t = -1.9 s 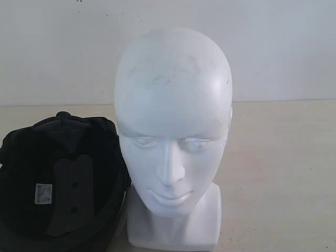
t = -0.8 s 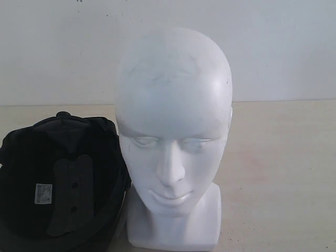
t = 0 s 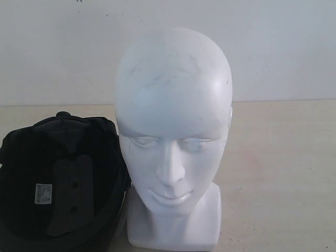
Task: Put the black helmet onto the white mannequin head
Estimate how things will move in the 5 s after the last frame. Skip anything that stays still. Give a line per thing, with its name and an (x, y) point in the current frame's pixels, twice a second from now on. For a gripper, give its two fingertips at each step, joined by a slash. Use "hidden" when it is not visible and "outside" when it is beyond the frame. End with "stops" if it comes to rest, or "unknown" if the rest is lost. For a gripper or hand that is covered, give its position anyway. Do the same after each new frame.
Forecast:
black helmet with tinted visor: (59, 188) (56, 189) (54, 190) (55, 191) (57, 191) (56, 189) (56, 186) (56, 183) stops
left gripper: outside outside (13, 164)/(5, 231) (49, 171)/(44, 227) (78, 186)/(71, 222) (86, 191)/(84, 217) (90, 191)/(93, 212) (94, 192)/(102, 207) (92, 184)/(102, 200) (92, 184)/(101, 200) (88, 189)/(97, 205)

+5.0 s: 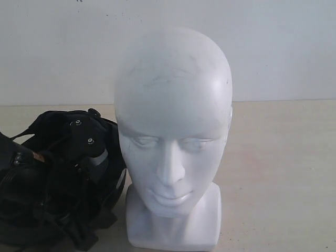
black helmet with tinted visor: (55, 181) (54, 178) (55, 180) (63, 167) (63, 174) (63, 189) (63, 194) (63, 193) (62, 194) (61, 190) (59, 188)
left gripper: (88, 189)/(97, 205) (90, 178)/(102, 194) (96, 184)/(106, 200) (100, 178)/(109, 193) (92, 171)/(100, 184) (79, 201)/(86, 215) (75, 213)/(81, 227) (78, 211)/(83, 226) (85, 218)/(89, 231) (89, 218)/(94, 231) (87, 211)/(92, 225)

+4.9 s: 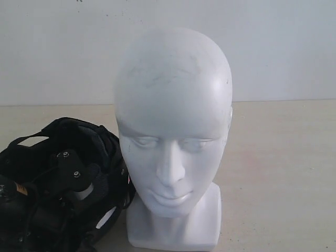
black helmet with tinted visor: (60, 188) (57, 186) (55, 185) (49, 182) (31, 172) (14, 162) hidden hidden hidden hidden (89, 0)
left gripper: (89, 211)/(94, 225) (77, 210)/(83, 224) (65, 208)/(72, 224) (51, 205)/(58, 221) (28, 196)/(31, 210) (5, 186)/(5, 199) outside outside outside outside outside

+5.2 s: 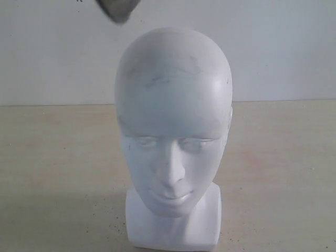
black helmet with tinted visor: (89, 0) (173, 0) (257, 0) (253, 0) (253, 0) (249, 7) (244, 15) (239, 24) (231, 21) (226, 26) (217, 42)
left gripper: outside outside outside outside outside outside outside (181, 0)/(173, 0) (171, 0)/(163, 0) (158, 0)/(150, 0) (140, 4)/(132, 0)

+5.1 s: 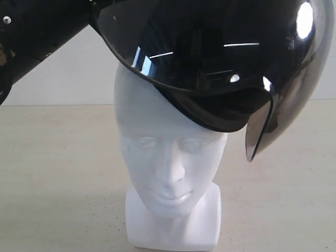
black helmet with tinted visor: (215, 45) (205, 50) (201, 54) (198, 58) (196, 60) (195, 58) (194, 54) (189, 78) (181, 82) (175, 79) (168, 72)
left gripper: (136, 5)/(129, 0) (126, 15)/(119, 3) (125, 17)/(117, 5) (123, 20)/(116, 8) (123, 23)/(116, 11) (123, 23)/(116, 11) (124, 22)/(117, 10) (124, 47)/(118, 35) (115, 54)/(109, 42) (108, 70)/(103, 60) (103, 93)/(99, 85)

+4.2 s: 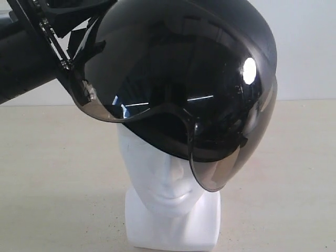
black helmet with tinted visor: (178, 83) (172, 76) (165, 69) (160, 64) (159, 63) (159, 62) (161, 61) stops
left gripper: (111, 56)/(105, 45) (106, 79)/(101, 70) (101, 103)/(97, 95) (97, 121)/(94, 114) (95, 113)/(93, 105) (91, 101)/(90, 93) (83, 92)/(81, 83) (75, 86)/(71, 75) (69, 85)/(65, 73) (57, 77)/(52, 64) (46, 70)/(40, 56)

